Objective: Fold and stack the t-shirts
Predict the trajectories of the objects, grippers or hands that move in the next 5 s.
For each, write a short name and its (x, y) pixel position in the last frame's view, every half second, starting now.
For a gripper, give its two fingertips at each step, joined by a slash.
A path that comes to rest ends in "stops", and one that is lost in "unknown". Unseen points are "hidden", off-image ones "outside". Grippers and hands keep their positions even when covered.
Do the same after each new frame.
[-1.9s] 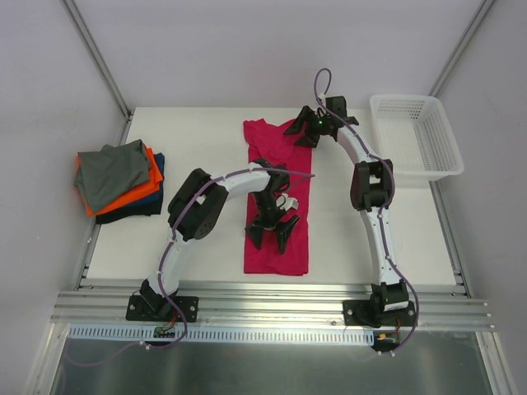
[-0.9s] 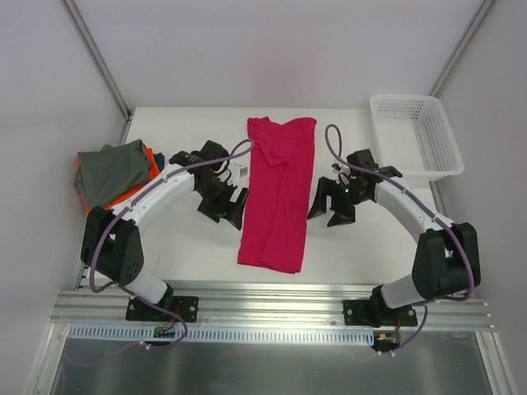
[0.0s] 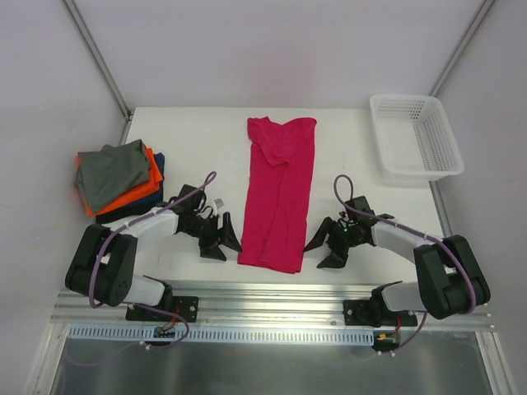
crimson t-shirt: (278, 194) (278, 194) (278, 194) (278, 194) (278, 194) (278, 194) (280, 182) (282, 174) (284, 169) (283, 166) (283, 163)
robot's left gripper: (227, 258)/(242, 250) (231, 256)/(245, 246) (236, 257)/(250, 247) (238, 257)/(252, 248) (242, 255)/(249, 251) (248, 256)/(249, 255) (253, 244)/(254, 244) (262, 221)/(262, 220) (259, 202)/(259, 201) (259, 185)/(260, 184) (258, 169)/(258, 169)
robot's right gripper: (303, 251)/(317, 266) (295, 247)/(306, 260) (291, 253)/(302, 265) (288, 259)/(299, 271) (288, 259)/(295, 266) (292, 263)/(292, 263) (305, 230)/(305, 230) (311, 217)/(311, 217) (311, 191)/(311, 191) (309, 179)/(309, 179) (308, 166)/(308, 166)

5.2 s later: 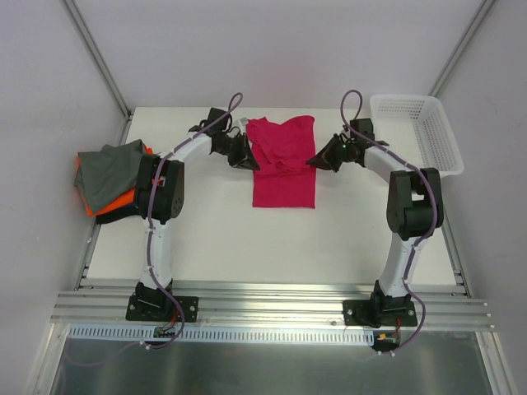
robot's left gripper: (259, 168)/(259, 168) (247, 172)/(265, 165) (232, 155)/(254, 150) (216, 150)/(240, 146) (212, 159)/(235, 155) (212, 168)/(236, 163) (230, 204)/(246, 192) (247, 201)/(260, 187) (249, 201)/(260, 190) (256, 200)/(262, 194) (258, 199)/(258, 198)
robot's right gripper: (307, 164)/(307, 164) (304, 160)/(313, 171) (300, 168)/(310, 175) (282, 178)/(292, 184) (283, 151)/(292, 157) (292, 145)/(301, 151) (306, 196)/(315, 204) (312, 191)/(319, 201) (310, 195)/(317, 204) (303, 195)/(308, 202) (306, 199)/(306, 199)

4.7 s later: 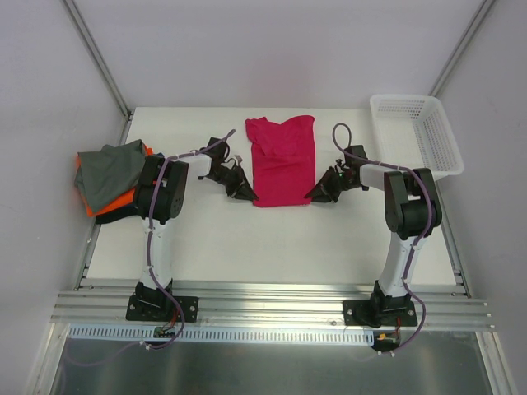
crimson t-shirt: (282, 162) (284, 159) (284, 153) (284, 149) (285, 149) (285, 147) (285, 143) stops
robot's left gripper: (258, 199)/(259, 199) (260, 194)/(260, 193) (257, 167)/(257, 167) (258, 147)/(258, 147) (259, 146)/(260, 146) (258, 132)/(259, 132) (252, 132)/(258, 131) (237, 121)/(259, 120) (240, 122)/(262, 120) (249, 138)/(270, 138) (249, 141)/(271, 142)
robot's right gripper: (305, 197)/(306, 200) (307, 196)/(307, 196) (309, 177)/(309, 177) (313, 155)/(313, 155) (311, 147)/(311, 147) (310, 128)/(310, 128) (306, 130)/(310, 133) (314, 115)/(323, 125) (298, 115)/(307, 124) (293, 127)/(301, 135) (302, 110)/(310, 118)

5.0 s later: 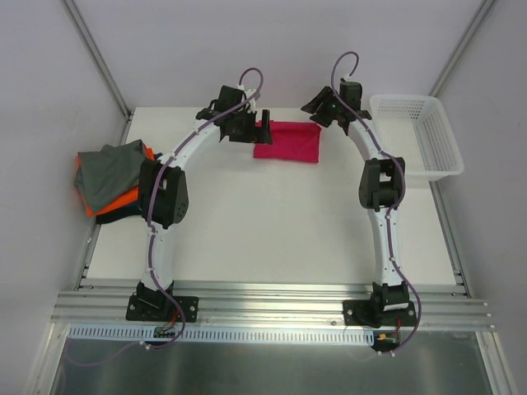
crimson t-shirt: (286, 142) (286, 142) (284, 143) (282, 145) (280, 147) (281, 146) (281, 146) (280, 146) (280, 152) (279, 161) (279, 161)
robot's left gripper: (250, 140)/(271, 142) (266, 130)/(284, 129) (267, 149)/(284, 147) (263, 156)/(278, 153) (259, 162)/(275, 160) (258, 167)/(274, 166) (260, 153)/(278, 154) (265, 139)/(283, 140) (265, 154)/(281, 154) (256, 162)/(271, 158) (237, 137)/(254, 130)
robot's right gripper: (303, 109)/(311, 117) (319, 103)/(327, 112) (307, 114)/(316, 124) (293, 134)/(301, 144) (282, 124)/(290, 133) (293, 106)/(301, 115) (305, 98)/(312, 108) (295, 118)/(303, 129) (289, 143)/(298, 153) (289, 163)/(299, 174) (295, 149)/(306, 158)

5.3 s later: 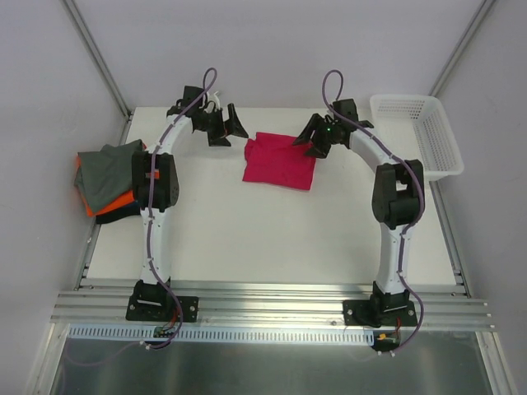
crimson t-shirt: (279, 161) (279, 161) (281, 162) (279, 162) (272, 163) (265, 163) (251, 166) (250, 173) (248, 174) (243, 173) (232, 169)
robot's left gripper: (232, 144)/(249, 136) (237, 155)/(252, 144) (247, 157)/(260, 142) (268, 163)/(275, 153) (271, 165)/(271, 164) (261, 165)/(262, 164) (232, 159)/(233, 158) (231, 173)/(232, 172) (230, 171)/(231, 170) (229, 170)/(230, 170) (214, 162)/(216, 161)
robot's right gripper: (293, 145)/(304, 154) (287, 149)/(297, 158) (286, 148)/(297, 157) (286, 149)/(297, 158) (286, 151)/(297, 160) (300, 135)/(311, 143) (308, 140)/(320, 149) (277, 158)/(287, 168) (270, 164)/(280, 174) (262, 178)/(264, 180) (257, 168)/(257, 168)

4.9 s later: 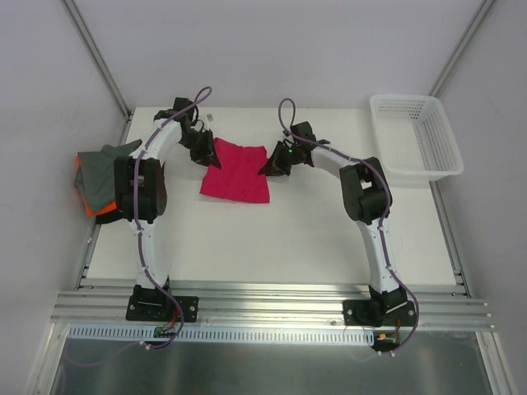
crimson t-shirt: (236, 172) (213, 155) (192, 160) (162, 168) (144, 168) (128, 159) (124, 156) (115, 156) (124, 162) (122, 164) (116, 166)
robot's left gripper: (218, 167)/(220, 166) (193, 155)/(195, 155) (164, 161)/(166, 161) (147, 163)/(149, 163) (121, 162)/(123, 162) (102, 153)/(104, 153) (100, 147)/(102, 146) (79, 151)/(81, 150) (99, 154)/(101, 153) (94, 158)/(96, 158) (81, 162)/(83, 161)
robot's right gripper: (259, 174)/(260, 174) (233, 149)/(233, 149) (221, 154)/(222, 154) (212, 150)/(225, 159) (232, 147)/(245, 158) (231, 150)/(245, 161) (232, 150)/(246, 161) (229, 152)/(243, 162) (230, 158)/(244, 168) stops

